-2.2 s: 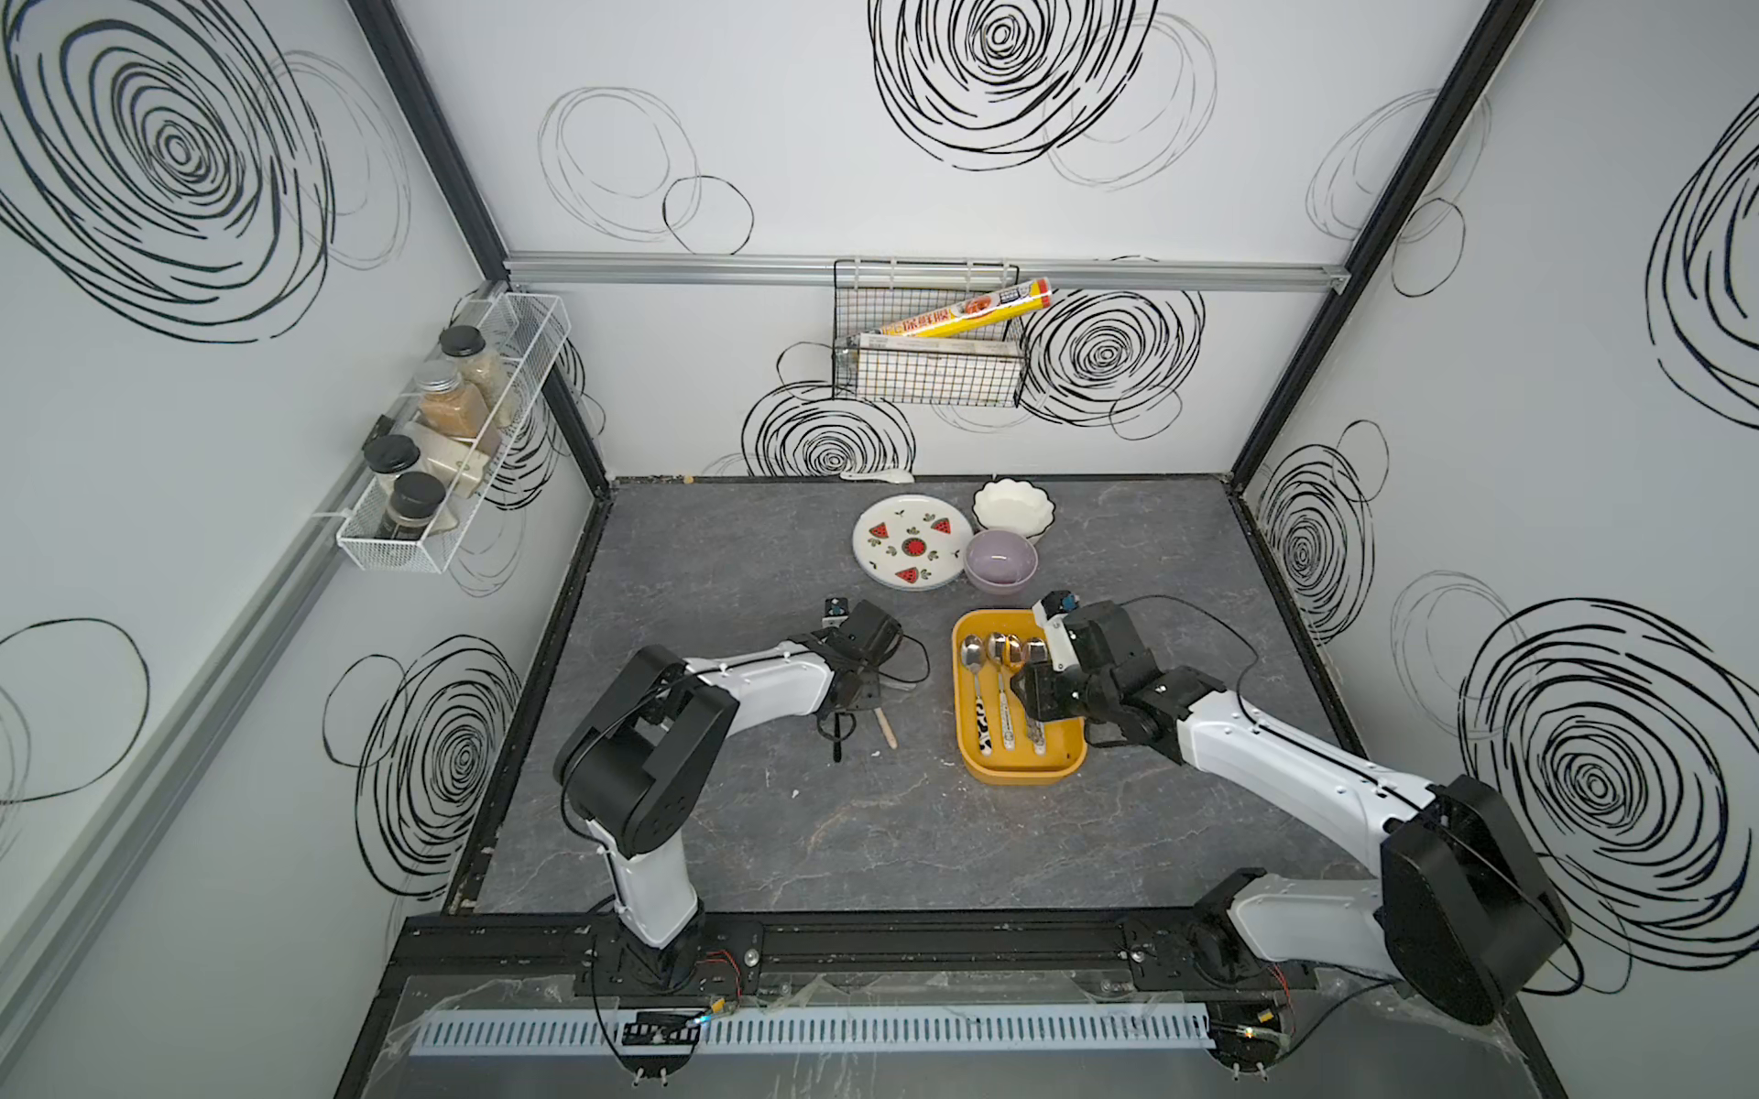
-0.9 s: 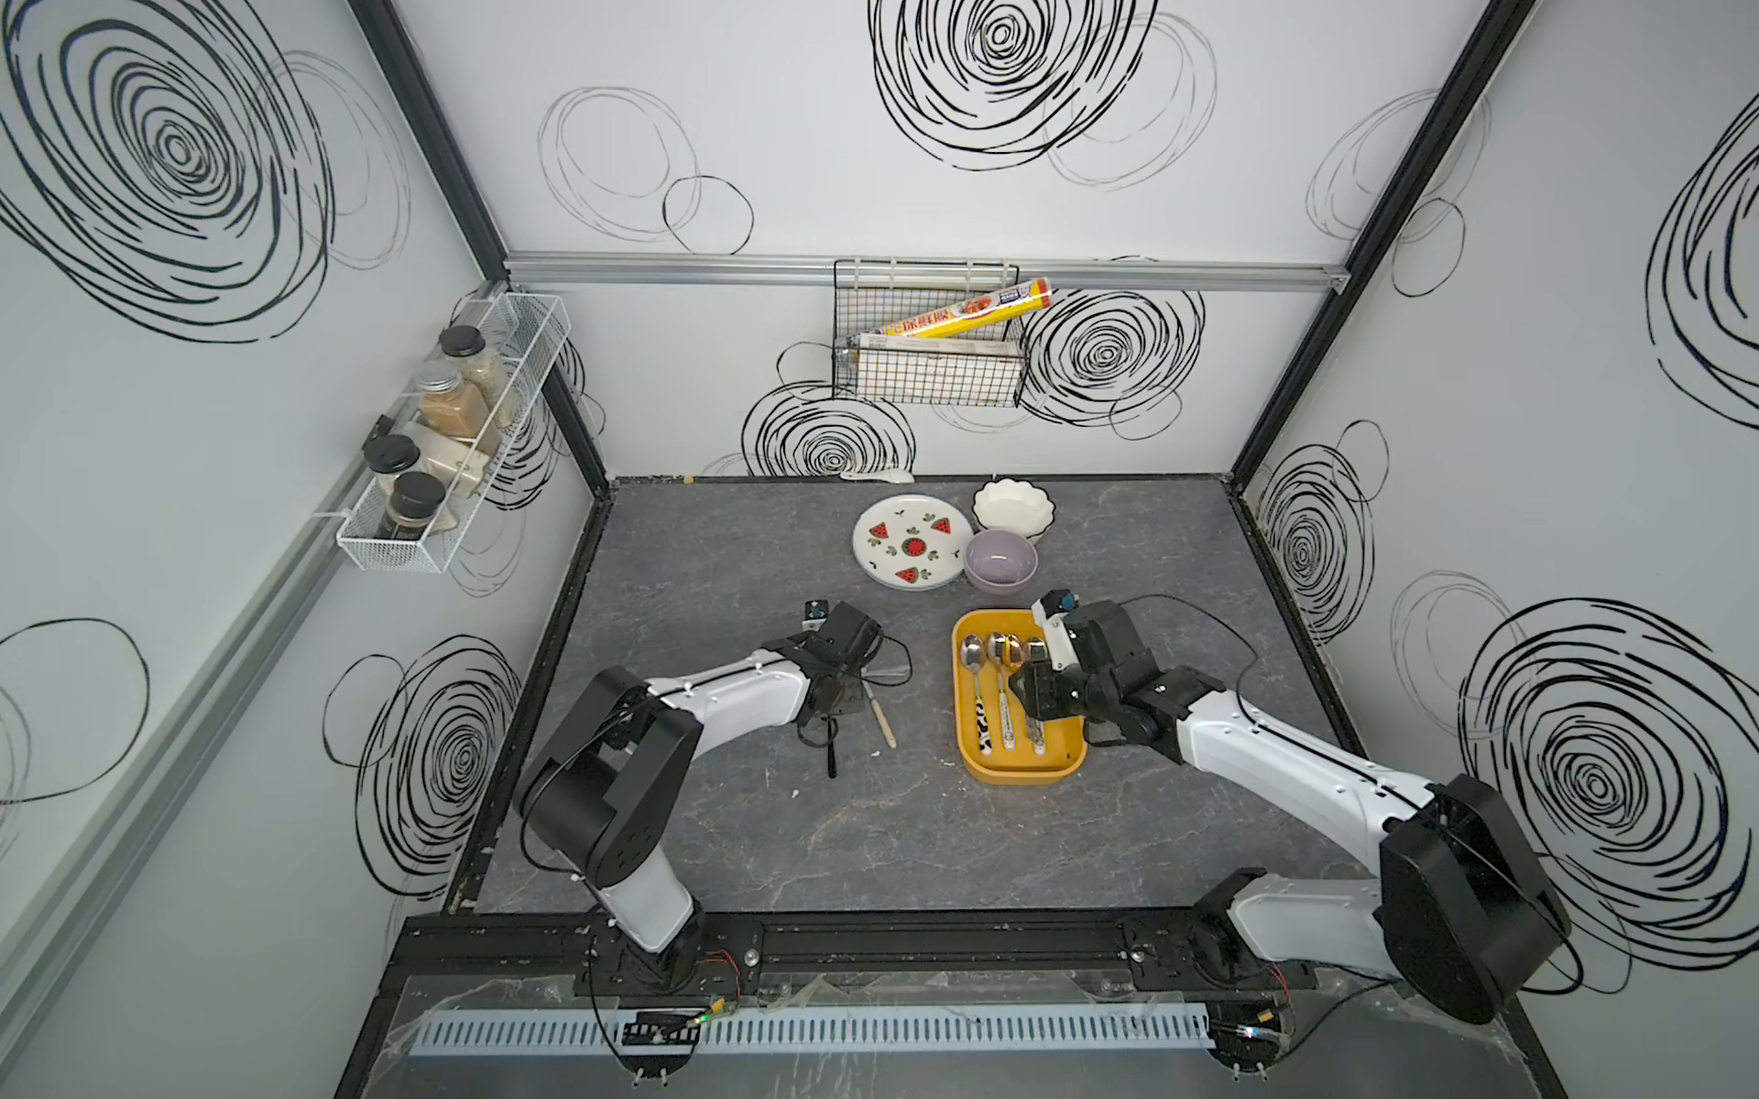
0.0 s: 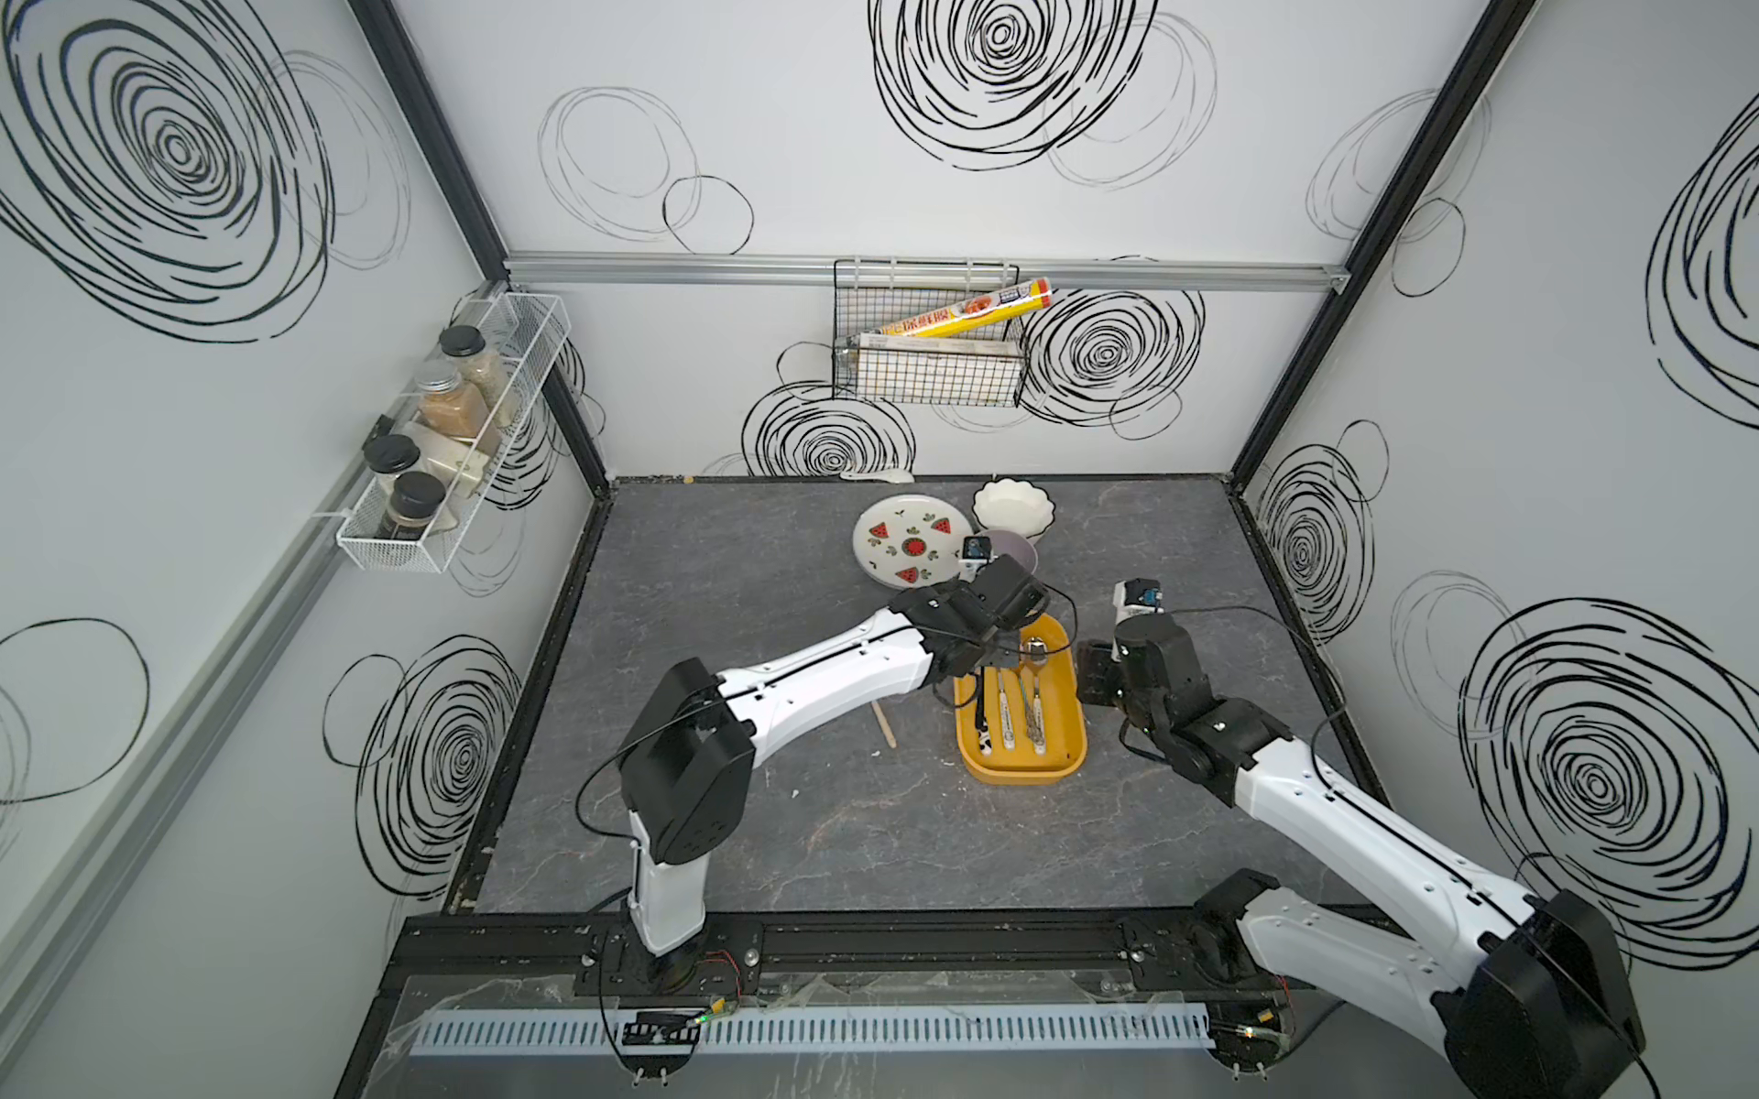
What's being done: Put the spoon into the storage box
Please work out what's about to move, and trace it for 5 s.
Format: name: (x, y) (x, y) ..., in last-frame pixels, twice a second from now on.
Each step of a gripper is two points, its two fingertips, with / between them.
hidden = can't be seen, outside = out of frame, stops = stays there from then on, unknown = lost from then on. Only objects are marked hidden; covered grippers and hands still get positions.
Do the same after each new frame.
robot's left gripper: (983, 631)/(989, 631) (998, 661)/(1003, 661) (994, 678)/(998, 678) (984, 683)/(1000, 682) (965, 608)/(996, 605) (715, 649)/(752, 633) (706, 669)/(745, 655) stops
robot's right gripper: (1078, 648)/(1102, 651) (1088, 650)/(1112, 653) (1083, 653)/(1107, 656) (1079, 655)/(1103, 658) (1053, 650)/(1077, 650) (879, 671)/(901, 656) (849, 665)/(872, 644) (863, 694)/(883, 675) (859, 736)/(877, 717) (824, 683)/(841, 669) (829, 694)/(845, 680)

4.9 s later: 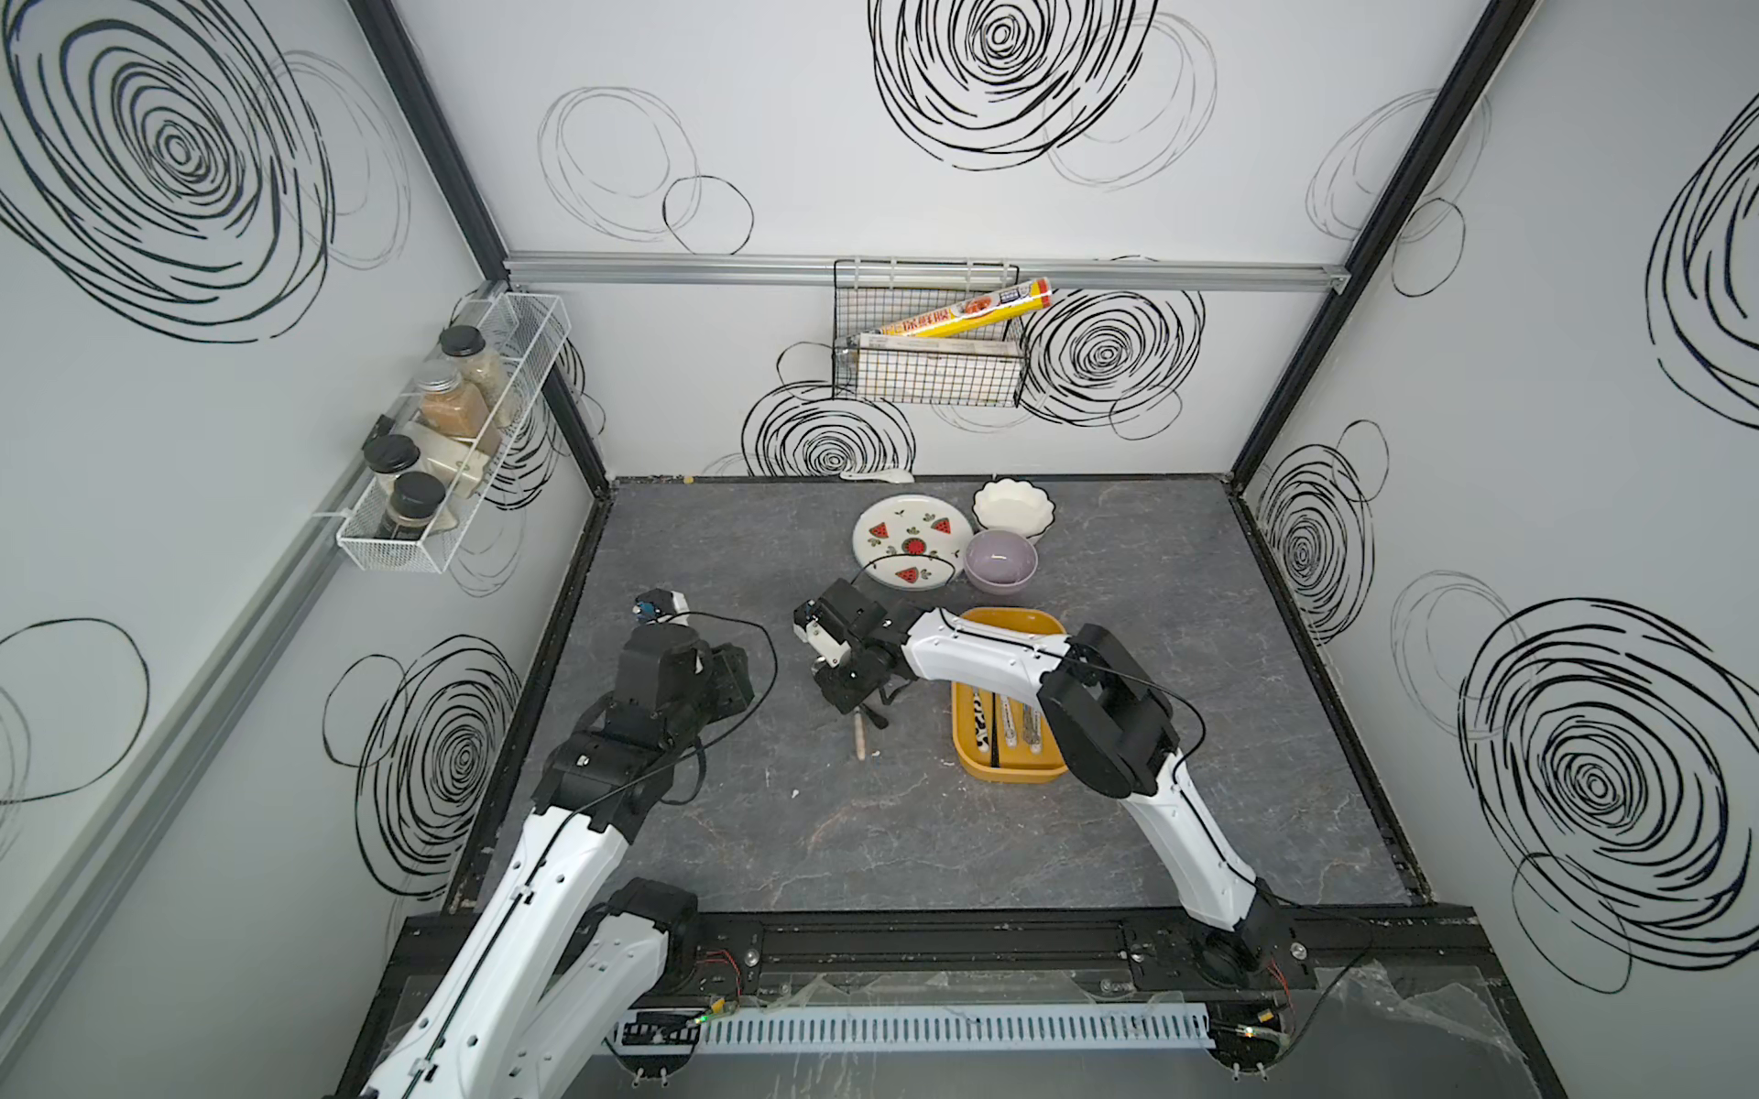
plain steel spoon: (852, 695) (854, 695) (858, 695) (862, 677) (954, 677) (1024, 691) stops
robot's left gripper: (706, 669)/(744, 655) (707, 669)/(745, 655) (709, 669)/(747, 655) (710, 669)/(747, 656) (711, 669)/(749, 656) (713, 667)/(751, 654) (714, 667)/(751, 654) (736, 674)/(773, 662) (833, 707)/(870, 705) (834, 737)/(868, 737) (836, 756)/(857, 756)
robot's right gripper: (827, 696)/(843, 682) (836, 690)/(843, 684) (841, 689)/(842, 688) (839, 663)/(840, 662) (965, 631)/(967, 631) (1015, 672)/(1016, 672) (1008, 675)/(1010, 675) (1004, 656)/(1018, 655) (1023, 635)/(1042, 633) stops

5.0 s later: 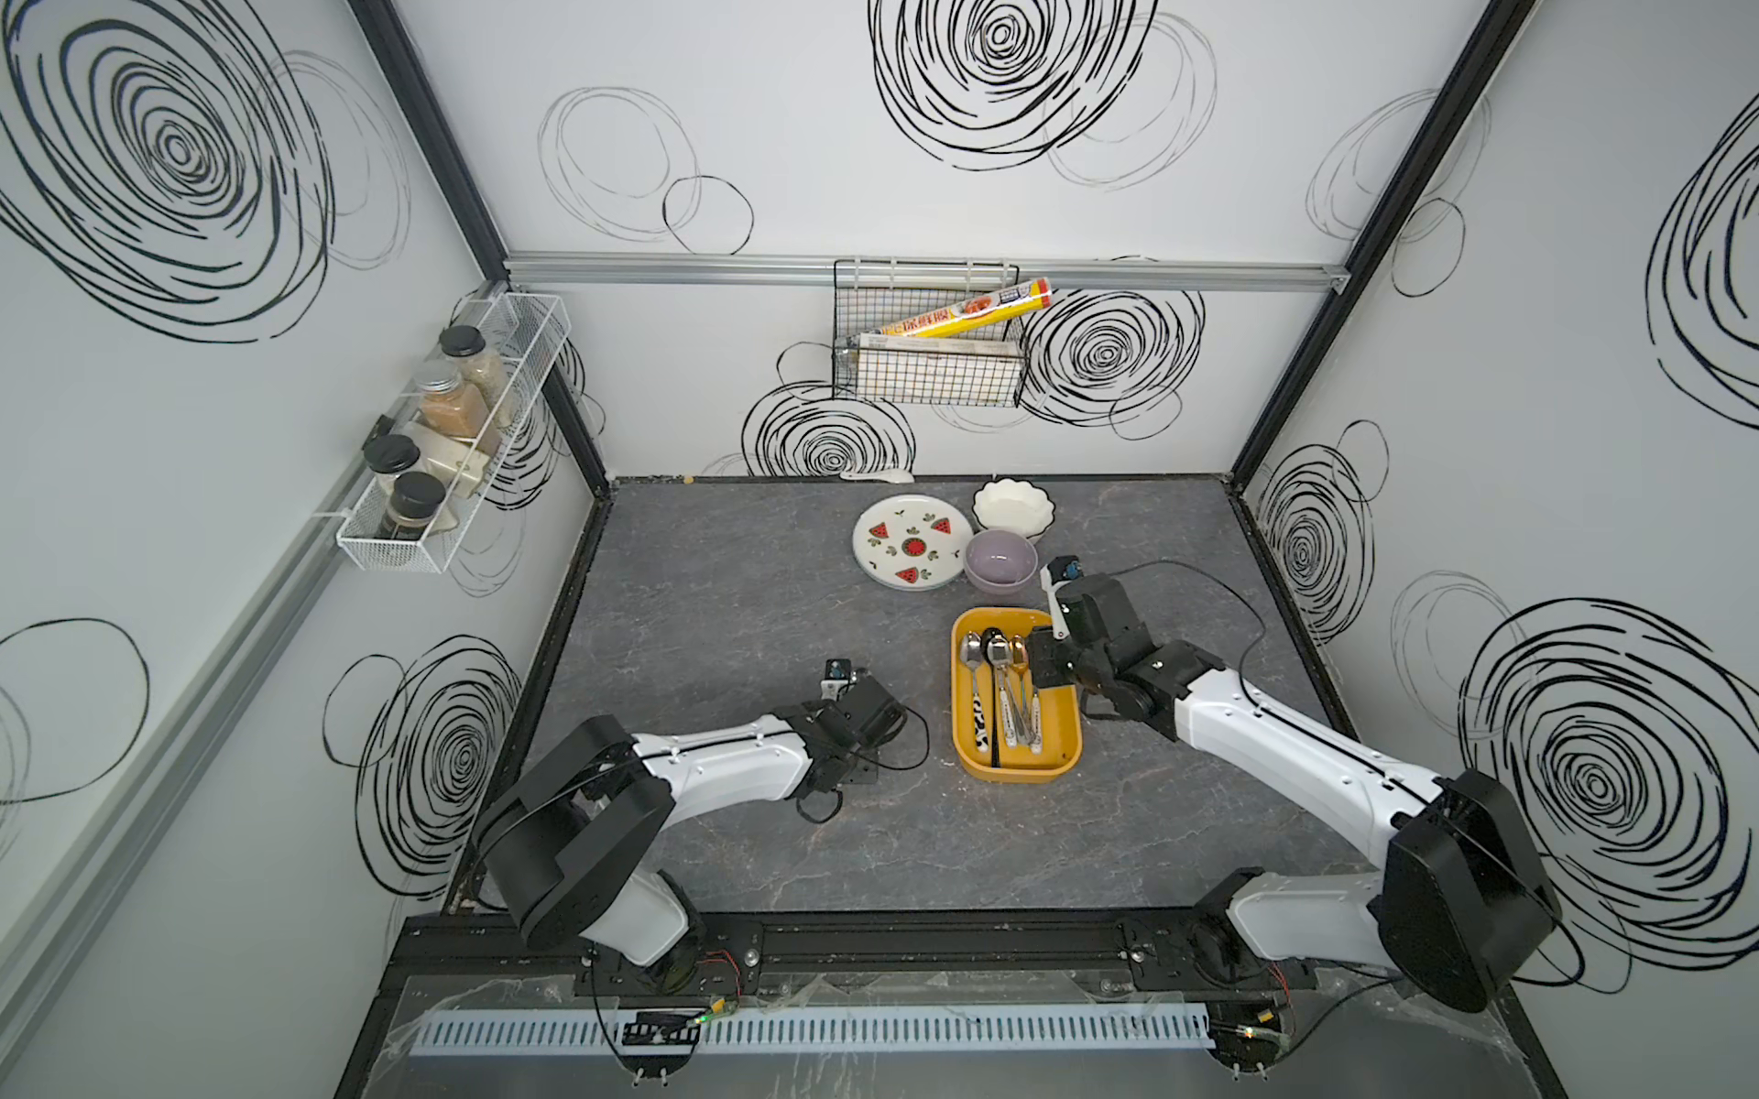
robot's left gripper: (836, 756)/(857, 756) (841, 747)/(850, 747) (876, 701)/(886, 702) (982, 664)/(993, 666) (987, 700)/(997, 701) (981, 706)/(992, 707) (965, 663)/(1012, 668) (693, 646)/(763, 618) (645, 656)/(716, 631) (660, 648)/(730, 636) (670, 621)/(738, 615)
robot's right gripper: (1028, 642)/(1047, 640) (1037, 636)/(1056, 634) (1069, 661)/(1089, 660) (1115, 653)/(1135, 655) (1120, 655)/(1140, 657) (1106, 663)/(1127, 665) (1100, 664)/(1128, 666) (1085, 620)/(1146, 626) (1153, 621)/(1221, 639) (1171, 627)/(1235, 643) (1155, 620)/(1227, 633)

